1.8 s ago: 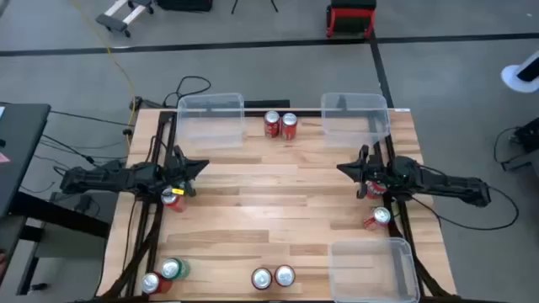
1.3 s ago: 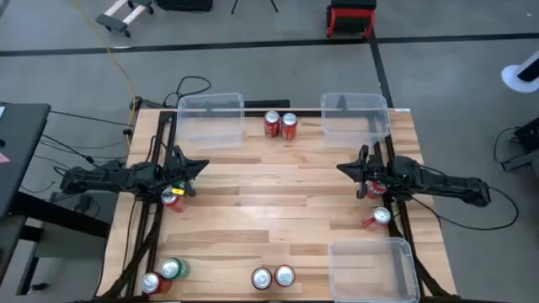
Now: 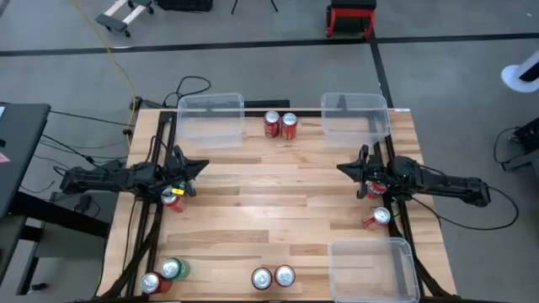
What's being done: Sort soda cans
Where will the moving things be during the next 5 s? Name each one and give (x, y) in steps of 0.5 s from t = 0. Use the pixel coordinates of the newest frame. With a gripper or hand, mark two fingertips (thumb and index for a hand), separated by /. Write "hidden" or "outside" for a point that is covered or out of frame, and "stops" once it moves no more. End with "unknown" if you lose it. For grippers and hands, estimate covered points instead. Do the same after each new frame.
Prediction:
robot's left gripper: (210, 163)/(210, 163) (210, 163)/(210, 163) (210, 162)/(210, 162) (206, 156)/(206, 156) (213, 150)/(213, 151) (209, 149)/(211, 155) (222, 135)/(228, 144) (246, 122)/(250, 135) (264, 120)/(266, 135) (280, 112)/(282, 128) (289, 110)/(289, 125)
robot's right gripper: (336, 167)/(336, 166) (336, 167)/(336, 166) (341, 161)/(341, 160) (360, 136)/(360, 135) (355, 135)/(355, 133) (338, 138)/(338, 136) (327, 143)/(329, 136) (326, 155)/(328, 147) (325, 158)/(327, 150) (318, 165)/(321, 157) (318, 166)/(320, 158)

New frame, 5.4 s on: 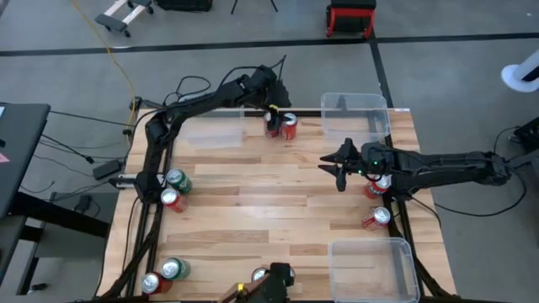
hand on the left: (260, 295)/(255, 282) (258, 293)/(252, 279) (259, 293)/(253, 279) (261, 294)/(255, 281) (263, 298)/(258, 287) (268, 298)/(267, 285) (273, 299)/(276, 283) (269, 298)/(269, 284) (264, 298)/(259, 285) (258, 299)/(254, 289) outside
robot's left gripper: (290, 106)/(291, 120) (288, 112)/(287, 125) (292, 112)/(291, 126) (290, 110)/(290, 124) (289, 114)/(289, 128) (287, 105)/(287, 122) (294, 111)/(293, 126) (290, 110)/(291, 124) (291, 112)/(292, 126) (283, 115)/(284, 129) (273, 120)/(272, 136)

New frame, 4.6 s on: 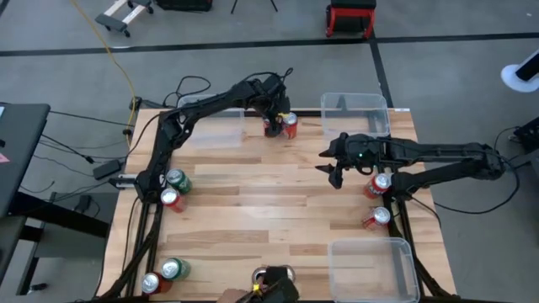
robot's left gripper: (281, 115)/(281, 130) (266, 127)/(265, 142) (244, 117)/(248, 132) (255, 110)/(258, 124) (247, 113)/(249, 127) (236, 101)/(240, 116) (239, 99)/(243, 114) (239, 99)/(243, 115) (240, 98)/(244, 114) (254, 99)/(256, 115) (304, 129)/(300, 149)
robot's right gripper: (315, 168)/(319, 155) (315, 168)/(320, 156) (311, 166)/(316, 155) (297, 142)/(303, 130) (287, 116)/(292, 105) (285, 117)/(289, 107) (283, 121)/(289, 112) (280, 123)/(286, 114) (279, 116)/(284, 106) (325, 112)/(330, 99) (366, 125)/(373, 114)

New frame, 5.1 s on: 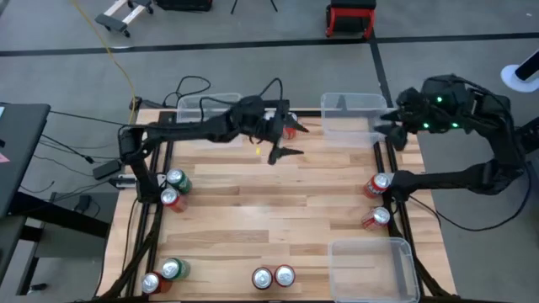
red soda can: (377, 186) (377, 186) (377, 186) (370, 186) (349, 184) (326, 180) (306, 174) (302, 173) (301, 173) (300, 172) (294, 172)
robot's left gripper: (309, 132)/(305, 152) (304, 138)/(301, 156) (301, 140)/(298, 158) (300, 140)/(298, 158) (298, 139)/(296, 157) (278, 126)/(278, 144) (272, 133)/(270, 150) (283, 155)/(279, 172) (284, 160)/(280, 177) (281, 162)/(276, 179) (282, 168)/(277, 184)
robot's right gripper: (371, 130)/(378, 119) (370, 163)/(377, 157) (381, 179)/(382, 178) (379, 184)/(380, 184) (357, 182)/(357, 181) (328, 176)/(328, 176) (306, 168)/(307, 167) (315, 168)/(316, 160) (307, 186)/(312, 168) (303, 179)/(311, 162) (291, 180)/(297, 163)

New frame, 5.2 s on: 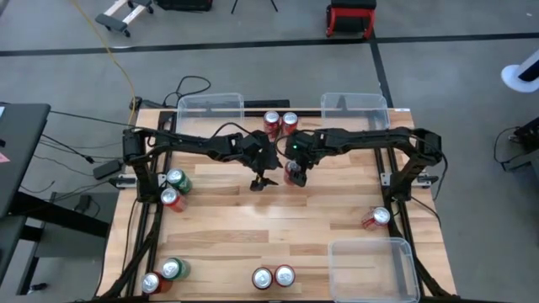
red soda can: (291, 172) (297, 162) (305, 148) (323, 120) (339, 108) (340, 110) (338, 114) (336, 119) stops
robot's left gripper: (283, 169)/(278, 185) (278, 157)/(277, 174) (274, 151)/(273, 168) (277, 158)/(275, 176) (277, 167)/(274, 185) (272, 169)/(270, 186) stops
robot's right gripper: (289, 178)/(294, 163) (291, 176)/(296, 164) (300, 154)/(306, 142) (324, 110)/(336, 101) (335, 103)/(349, 98) (329, 111)/(342, 107) (329, 113)/(342, 110) (328, 116)/(341, 114) stops

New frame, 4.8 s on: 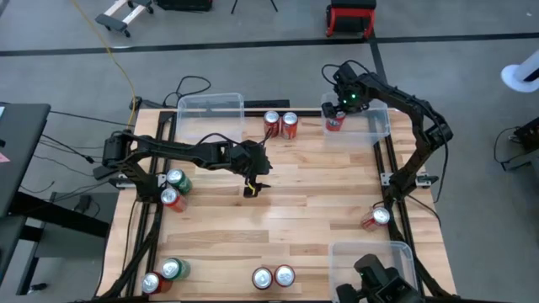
hand on the right: outside outside outside outside outside outside (322, 293)/(333, 273) (311, 291)/(319, 272) (311, 291)/(320, 272) (311, 292)/(321, 275) (311, 294)/(320, 278)
robot's left gripper: (272, 169)/(270, 186) (273, 167)/(272, 185) (270, 161)/(268, 179) (257, 126)/(260, 145) (249, 122)/(254, 139) (249, 122)/(254, 139) stops
robot's right gripper: (328, 117)/(343, 114) (330, 114)/(346, 111) (331, 109)/(347, 106) (297, 119)/(309, 111) (281, 118)/(294, 109) (288, 114)/(301, 106) (291, 113)/(294, 96) (289, 124)/(289, 108) (289, 126)/(292, 112) (285, 126)/(290, 113) (283, 127)/(290, 116)

